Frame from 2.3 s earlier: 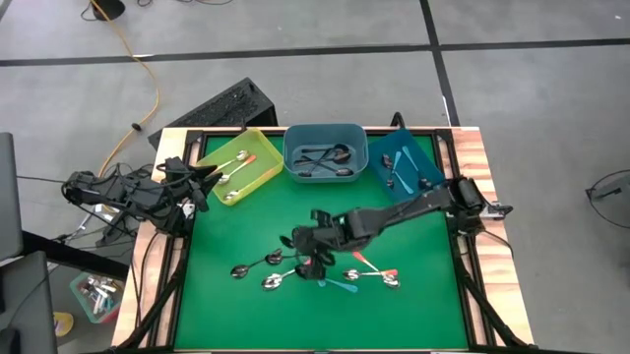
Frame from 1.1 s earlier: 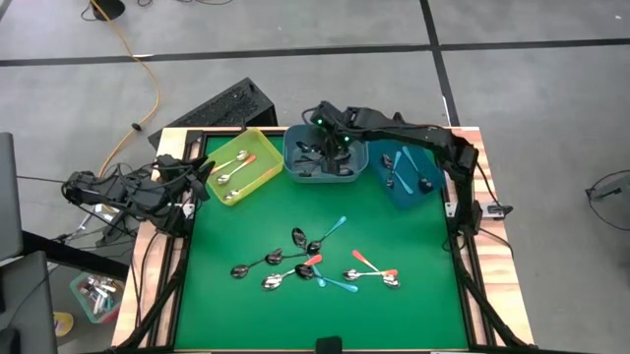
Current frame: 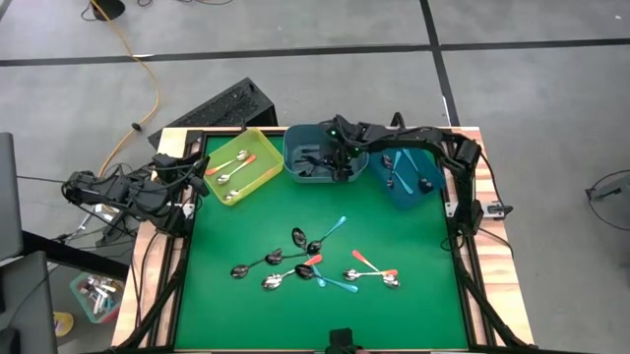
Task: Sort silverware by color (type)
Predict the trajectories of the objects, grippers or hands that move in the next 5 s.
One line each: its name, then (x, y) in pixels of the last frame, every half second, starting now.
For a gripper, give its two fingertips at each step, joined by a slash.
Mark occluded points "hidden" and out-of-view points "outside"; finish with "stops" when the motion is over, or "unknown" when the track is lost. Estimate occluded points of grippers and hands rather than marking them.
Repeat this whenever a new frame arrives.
robot's left gripper: (202, 153)/(209, 157) (202, 153)/(209, 157) (204, 155)/(211, 159) (210, 161)/(216, 165) (213, 164)/(219, 170) (215, 167)/(221, 173) (218, 172)/(223, 179) (219, 174)/(223, 180) (217, 171)/(222, 177) stops
robot's right gripper: (324, 165)/(324, 164) (325, 166)/(325, 164) (320, 146)/(320, 144) (322, 162)/(322, 159) (332, 220)/(332, 217) (330, 265)/(330, 261) (325, 289)/(327, 278) (318, 289)/(320, 273) (326, 289)/(330, 274) (329, 290)/(331, 275) (327, 281)/(329, 273)

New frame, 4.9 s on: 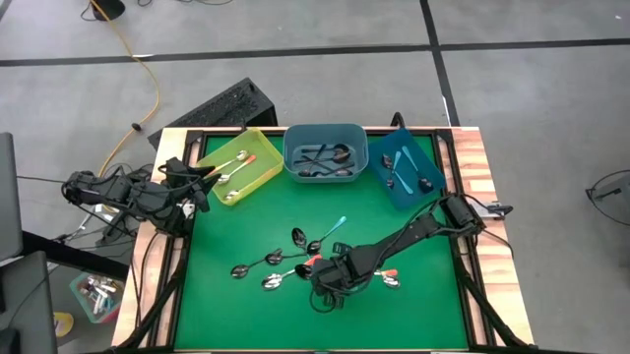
blue-handled spoon: (326, 278) (325, 277) (325, 276) (323, 275) (313, 265) (311, 250) (320, 215) (354, 178) (387, 162) (396, 165) (405, 168)
robot's left gripper: (215, 169)/(221, 174) (215, 169)/(221, 175) (215, 169)/(221, 175) (215, 169)/(221, 175) (215, 169)/(221, 175) (215, 169)/(221, 175) (209, 161)/(215, 166) (204, 155)/(210, 160) stops
robot's right gripper: (327, 283)/(329, 273) (327, 279)/(328, 275) (328, 280)/(328, 280) (326, 281)/(326, 280) (321, 269)/(321, 268) (315, 251)/(315, 250) (322, 221)/(322, 220) (353, 171)/(353, 171) (394, 163)/(394, 163) (402, 170)/(403, 169) (410, 167)/(410, 167)

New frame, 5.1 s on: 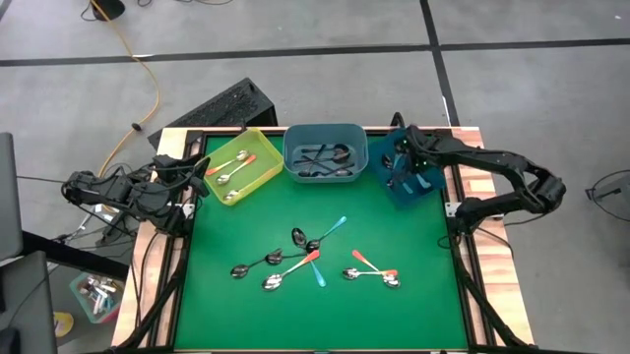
robot's left gripper: (203, 155)/(209, 158) (203, 155)/(209, 158) (203, 155)/(210, 158) (203, 155)/(210, 159) (206, 158)/(212, 162) stops
robot's right gripper: (409, 166)/(410, 166) (405, 165)/(405, 165) (404, 169)/(407, 168) (398, 160)/(406, 155) (389, 140)/(397, 134) (371, 184)/(377, 176) (359, 244)/(364, 234) (365, 269)/(370, 260) (352, 247)/(353, 236) (368, 272)/(372, 263) (372, 269)/(376, 260)

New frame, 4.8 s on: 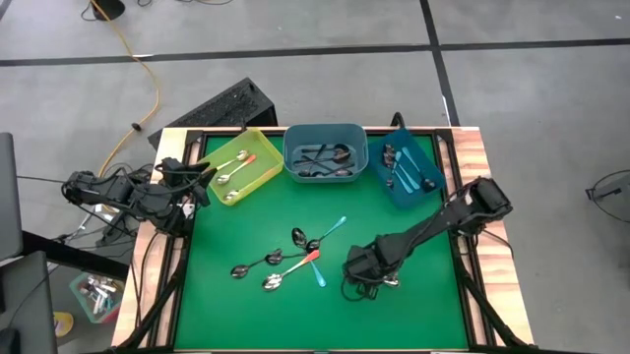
orange-handled silver spoon: (376, 269) (376, 269) (373, 268) (371, 266) (371, 265) (372, 263) (372, 262) (360, 249) (341, 233) (328, 217) (328, 210)
robot's right gripper: (369, 277)/(372, 267) (372, 267)/(376, 258) (368, 264)/(371, 255) (366, 264)/(370, 256) (367, 267)/(371, 259) (369, 261)/(371, 258) (367, 257)/(367, 256) (363, 251)/(363, 251) (340, 226)/(340, 226) (327, 204)/(328, 203) (329, 207)/(334, 197)

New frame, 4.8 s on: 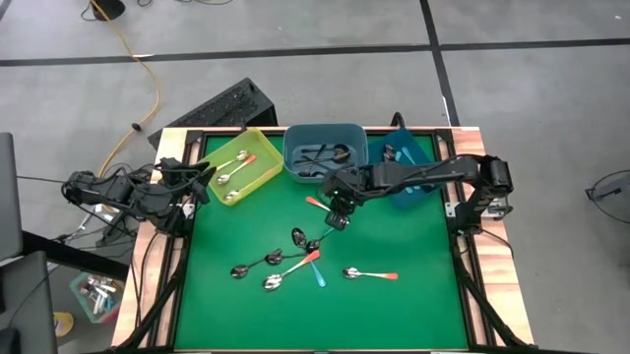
orange-handled silver spoon: (328, 209) (328, 210) (328, 210) (321, 206) (314, 203) (307, 199) (272, 174) (258, 152) (250, 142) (247, 147) (243, 152)
robot's right gripper: (329, 208)/(333, 201) (326, 207)/(330, 197) (331, 219)/(334, 210) (335, 220)/(337, 215) (336, 218)/(336, 217) (313, 205)/(313, 205) (274, 180)/(274, 180) (263, 157)/(264, 156) (248, 149)/(248, 148) (237, 155)/(238, 154) (247, 158)/(247, 157)

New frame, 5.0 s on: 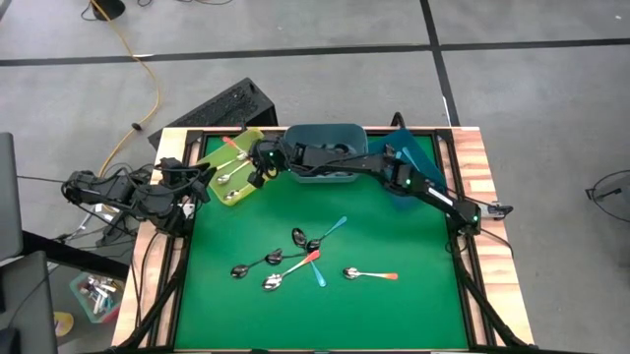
orange-handled silver spoon: (243, 152) (246, 162) (249, 172) (249, 180) stops
robot's left gripper: (210, 165)/(216, 168) (210, 165)/(216, 168) (210, 164)/(215, 168) (210, 165)/(216, 168) (217, 175)/(222, 181) (221, 184)/(225, 190) stops
robot's right gripper: (247, 158)/(247, 157) (252, 163)/(252, 163) (253, 163)/(254, 160) (249, 154)/(251, 150) (261, 125)/(263, 121) (301, 151)/(303, 146) (285, 222)/(286, 217) (272, 248)/(272, 243) (279, 247)/(279, 242) (274, 244)/(275, 239) (280, 258)/(280, 251)

